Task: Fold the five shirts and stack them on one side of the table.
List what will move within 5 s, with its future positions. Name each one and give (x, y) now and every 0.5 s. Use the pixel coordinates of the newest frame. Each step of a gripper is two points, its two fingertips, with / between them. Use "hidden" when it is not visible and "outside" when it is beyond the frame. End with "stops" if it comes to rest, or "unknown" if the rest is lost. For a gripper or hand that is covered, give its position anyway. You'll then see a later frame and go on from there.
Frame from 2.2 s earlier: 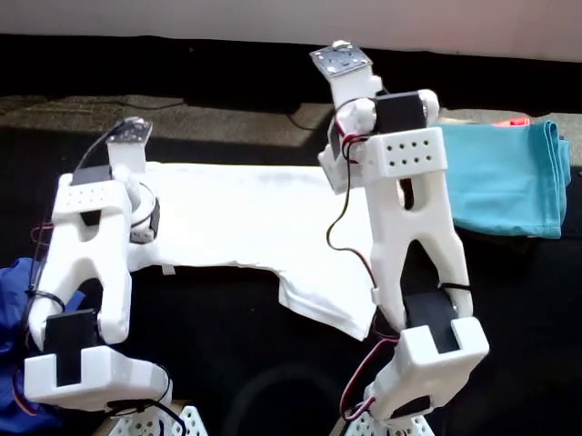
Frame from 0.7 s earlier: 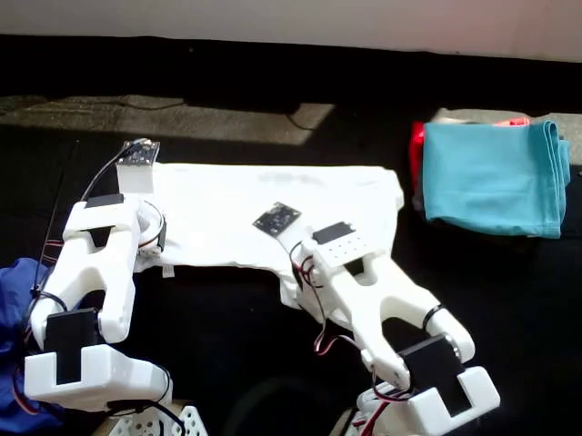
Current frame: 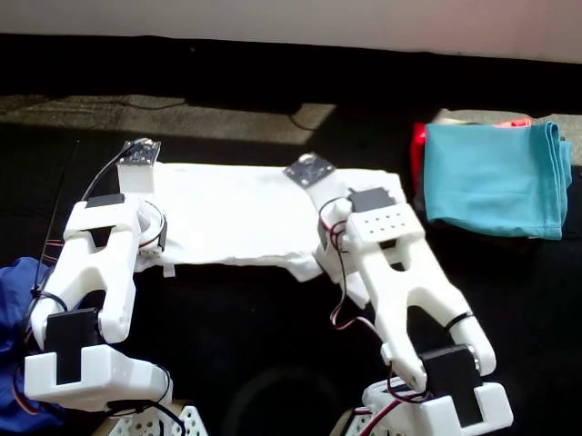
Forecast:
white shirt: (270, 223) (264, 214) (262, 211) (262, 211) (262, 211) (262, 211) (262, 211) (261, 211) (229, 211) (216, 211) (236, 208)
left gripper: (147, 247)/(156, 247) (147, 247)/(156, 247) (147, 247)/(156, 247) (147, 247)/(156, 247) (143, 243)/(156, 242) (135, 237)/(157, 235) (127, 230)/(157, 227) (138, 227)/(157, 225) (112, 223)/(121, 221) (115, 211)/(124, 211) (179, 202)/(188, 203)
right gripper: (336, 268)/(343, 264) (330, 215)/(338, 212) (336, 182)/(344, 180) (309, 181)/(318, 179) (299, 197)/(309, 194) (320, 216)/(330, 213) (340, 234)/(351, 231) (362, 269)/(373, 266) (376, 300)/(387, 298) (382, 328)/(393, 326) (384, 337)/(395, 335)

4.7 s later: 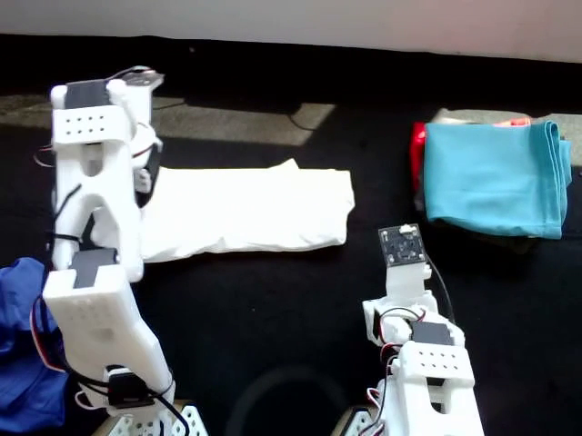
white shirt: (222, 210) (246, 206) (273, 203) (284, 203) (289, 203) stops
left gripper: (132, 205)/(141, 206) (210, 199)/(219, 202) (281, 195)/(290, 200) (305, 187)/(314, 191) (321, 200)/(333, 203) (270, 164)/(289, 169) (308, 221)/(317, 224) (308, 211)/(317, 214) (236, 176)/(245, 177) (229, 182)/(238, 183) (226, 180)/(235, 181)
right gripper: (384, 337)/(395, 335) (384, 337)/(395, 335) (384, 337)/(395, 335) (385, 337)/(396, 335) (385, 337)/(396, 335) (385, 337)/(396, 335) (384, 337)/(395, 335) (383, 329)/(394, 327) (377, 286)/(388, 283) (346, 264)/(356, 261) (360, 263)/(371, 261)

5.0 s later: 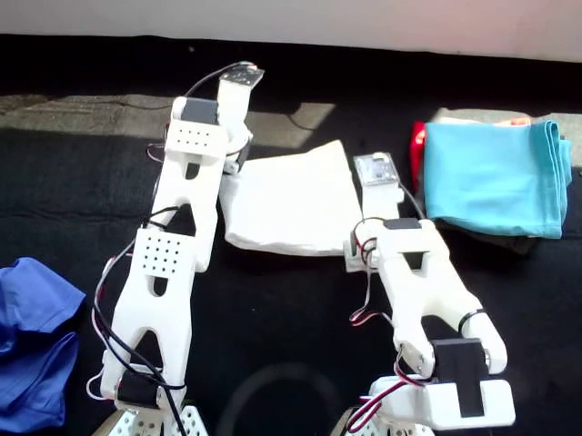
white shirt: (291, 203) (290, 204) (290, 204) (289, 204) (289, 204) (289, 204) (289, 204) (288, 204) (319, 188) (369, 161) (420, 134)
left gripper: (226, 180)/(235, 181) (225, 201)/(234, 203) (225, 222)/(233, 224) (225, 237)/(233, 240) (227, 229)/(236, 231) (221, 221)/(230, 223) (185, 218)/(194, 218) (149, 215)/(158, 214) (132, 215)/(141, 212) (127, 216)/(136, 214) (122, 218)/(131, 215)
right gripper: (360, 263)/(371, 261) (351, 228)/(362, 225) (341, 192)/(353, 189) (338, 163)/(350, 160) (359, 159)/(374, 158) (372, 161)/(389, 159) (347, 183)/(371, 178) (322, 205)/(353, 196) (337, 196)/(365, 188) (379, 166)/(398, 162) (420, 135)/(430, 135)

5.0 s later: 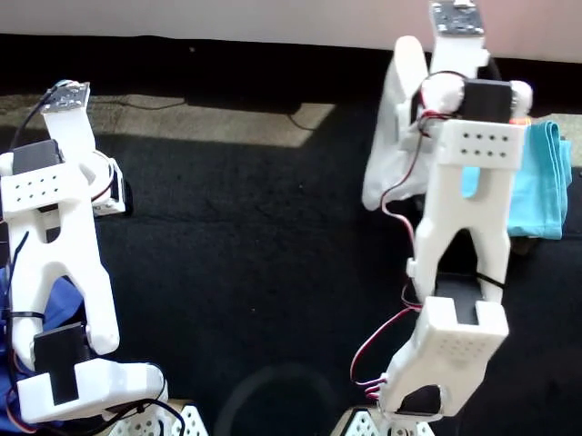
white shirt: (420, 134) (450, 148) (481, 162) (505, 173) stops
blue shirt with bear print: (33, 344) (33, 344) (33, 344) (33, 344) (33, 344) (33, 343) (51, 315) (139, 221) (234, 217) (218, 230) (210, 237)
left gripper: (122, 218)/(131, 215) (122, 218)/(131, 215) (122, 218)/(131, 215) (122, 218)/(131, 215) (73, 242)/(82, 237) (21, 288)/(30, 279) (53, 240)/(61, 234) (152, 167)/(161, 166) (199, 195)/(208, 196) (120, 257)/(131, 255) (88, 272)/(113, 264)
right gripper: (420, 135)/(430, 135) (462, 150)/(472, 152) (503, 165)/(515, 168) (541, 173)/(557, 179) (551, 152)/(574, 160) (527, 161)/(548, 169) (473, 244)/(492, 250) (430, 305)/(444, 308) (422, 310)/(437, 312) (380, 303)/(396, 300) (306, 282)/(324, 273)

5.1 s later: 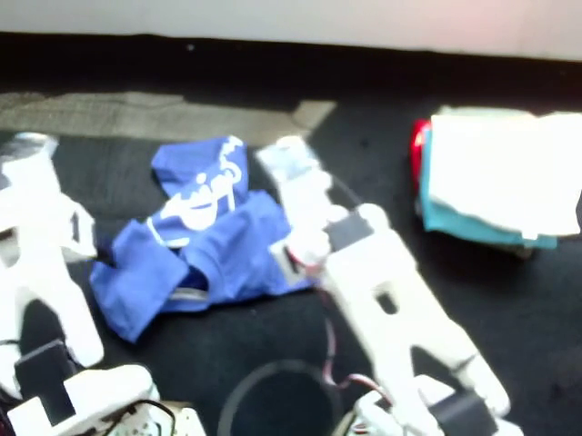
blue shirt with bear print: (209, 238) (209, 238) (221, 236) (251, 228) (271, 217) (279, 211) stops
left gripper: (84, 272)/(113, 263) (4, 304)/(19, 281) (0, 321)/(3, 295) (4, 307)/(19, 284) (10, 294)/(34, 272) (31, 291)/(56, 272) (73, 282)/(102, 270) (113, 253)/(146, 247) (160, 209)/(194, 207) (186, 187)/(221, 185) (167, 181)/(192, 178)
right gripper: (289, 277)/(308, 267) (214, 290)/(230, 279) (235, 275)/(245, 269) (323, 204)/(331, 200) (354, 158)/(363, 155) (351, 158)/(361, 155) (346, 176)/(362, 173) (366, 185)/(387, 182) (378, 230)/(401, 226) (378, 287)/(401, 283) (374, 300)/(397, 296)

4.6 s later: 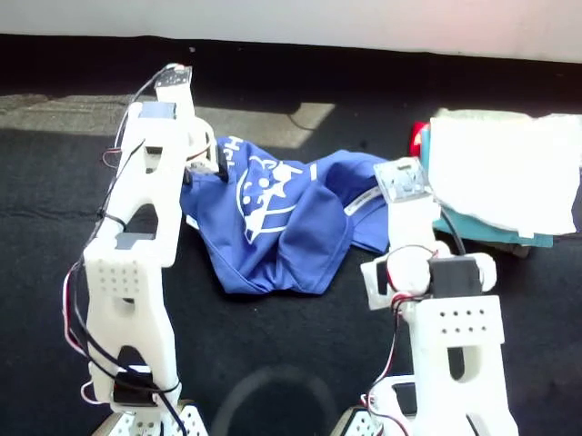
blue shirt with bear print: (282, 213) (276, 212) (271, 212) (249, 212) (246, 214) (247, 219) (250, 225) (261, 231) (261, 231) (261, 226) (262, 221)
left gripper: (190, 184)/(226, 182) (161, 180)/(184, 178) (133, 176)/(142, 173) (52, 214)/(61, 209) (45, 233)/(53, 227) (63, 260)/(72, 255) (83, 283)/(96, 278) (113, 283)/(141, 280) (155, 268)/(185, 273) (152, 261)/(181, 266) (148, 254)/(177, 258)
right gripper: (377, 299)/(400, 295) (373, 300)/(396, 297) (369, 302)/(392, 298) (333, 282)/(355, 275) (290, 291)/(309, 281) (324, 281)/(337, 274) (362, 271)/(371, 268) (407, 267)/(416, 264) (404, 273)/(412, 270) (404, 266)/(413, 264) (405, 260)/(413, 257)

